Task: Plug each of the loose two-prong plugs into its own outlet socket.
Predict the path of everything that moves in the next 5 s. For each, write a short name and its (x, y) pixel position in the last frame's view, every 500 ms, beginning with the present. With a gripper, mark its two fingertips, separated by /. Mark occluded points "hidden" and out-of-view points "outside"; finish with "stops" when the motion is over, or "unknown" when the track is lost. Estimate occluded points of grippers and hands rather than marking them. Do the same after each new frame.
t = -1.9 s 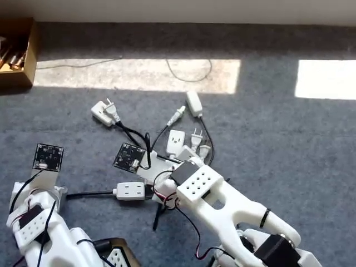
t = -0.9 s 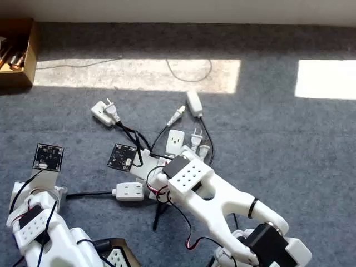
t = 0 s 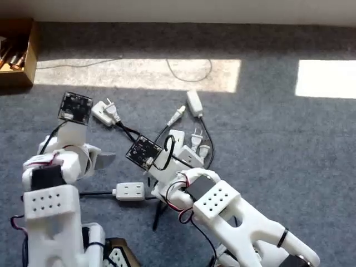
left gripper: (68, 153)/(115, 156) (90, 161)/(139, 174) (95, 161)/(141, 177) (93, 161)/(141, 174) (49, 162)/(101, 152) (32, 163)/(82, 158) (31, 166)/(79, 162) (33, 166)/(81, 162) stops
right gripper: (157, 188)/(164, 177) (156, 189)/(162, 178) (155, 194)/(161, 182) (148, 184)/(155, 172) (152, 182)/(160, 171) (145, 177)/(154, 169) (139, 182)/(151, 180) (136, 182)/(148, 180) (131, 182)/(144, 180) (127, 182)/(139, 180) (125, 181)/(137, 179)

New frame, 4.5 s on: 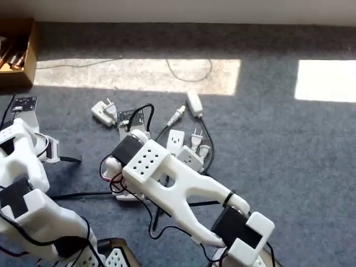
white two-outlet socket: (130, 191) (130, 191) (133, 189) (135, 189) (136, 195) (136, 197) (132, 189) (125, 175) (118, 161) hidden hidden
white two-prong plug: hidden hidden hidden hidden (150, 204) (150, 204) (146, 199) (138, 189) (131, 180) hidden hidden
left gripper: (34, 165)/(81, 161) (34, 165)/(81, 161) (34, 165)/(81, 161) (28, 163)/(76, 157) (50, 151)/(92, 161) (83, 160)/(112, 187) (102, 166)/(120, 197) (108, 159)/(117, 185) (114, 153)/(115, 174) outside outside
right gripper: (127, 182)/(139, 180) (125, 181)/(137, 179) (132, 182)/(145, 180) (135, 188)/(147, 186) (185, 139)/(217, 131) (229, 156)/(276, 146) (245, 183)/(297, 175) (245, 188)/(295, 180) (245, 192)/(294, 186) stops

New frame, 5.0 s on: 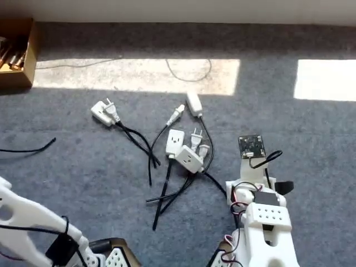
white two-outlet socket: (103, 113) (104, 114) (104, 115) (102, 116) (89, 122) (69, 126) (61, 121) stops
white two-prong plug: (112, 111) (120, 114) (128, 118) (131, 123) (118, 130) (105, 139) (101, 141) stops
left gripper: outside outside outside (93, 112)/(121, 120) (80, 120)/(106, 129) (61, 125)/(85, 133) (52, 123)/(69, 118) (49, 125)/(68, 120) (52, 123)/(71, 117) (53, 122)/(73, 116) (53, 122)/(78, 118)

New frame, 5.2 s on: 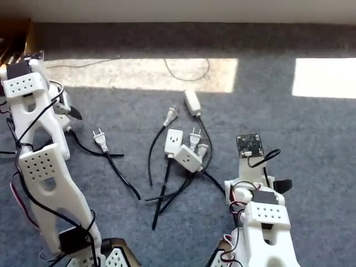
white two-outlet socket: (59, 121) (59, 121) (58, 120) (67, 108) (89, 88) hidden hidden (117, 204) (132, 199) (128, 161) (126, 176)
white two-prong plug: (101, 141) (101, 141) (101, 141) (101, 141) (101, 141) (101, 141) (101, 141) hidden hidden hidden (113, 121)
left gripper: (53, 122)/(82, 119) (48, 124)/(74, 121) (48, 123)/(72, 119) (58, 111)/(74, 112) (78, 107)/(87, 121) (78, 195)/(79, 214) (78, 197)/(79, 217) (105, 194)/(104, 214) (122, 188)/(119, 208) (115, 152)/(117, 171) (114, 167)/(115, 187)

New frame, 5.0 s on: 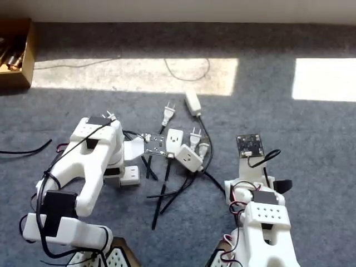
white two-prong plug: (113, 121) hidden (113, 121) (114, 121) (115, 121) (129, 121) (163, 121) (204, 172) (209, 187) (195, 202) hidden
left gripper: (114, 167)/(115, 187) (112, 156)/(115, 188) (77, 150)/(107, 168) (89, 139)/(113, 150) (102, 127)/(119, 132) (123, 120)/(136, 121) (157, 118)/(169, 123) (204, 164)/(213, 174) (149, 116)/(166, 125) (93, 133)/(121, 135) (91, 139)/(118, 139)
right gripper: (243, 191)/(292, 184) (243, 191)/(292, 184) (253, 157)/(309, 145) (252, 167)/(304, 157) (250, 177)/(298, 170) (249, 182)/(294, 178) (249, 182)/(294, 178) (251, 182)/(296, 179) (250, 182)/(295, 179) (198, 204)/(231, 188) (182, 197)/(217, 196)

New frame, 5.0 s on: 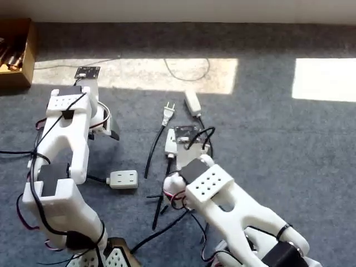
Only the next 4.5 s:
right gripper: (182, 197)/(217, 196) (176, 195)/(212, 194) (169, 192)/(207, 192) (166, 193)/(203, 188) (174, 200)/(206, 189) (179, 201)/(210, 195) (184, 200)/(208, 202) (187, 200)/(203, 203) (202, 190)/(214, 189) (226, 166)/(236, 157)

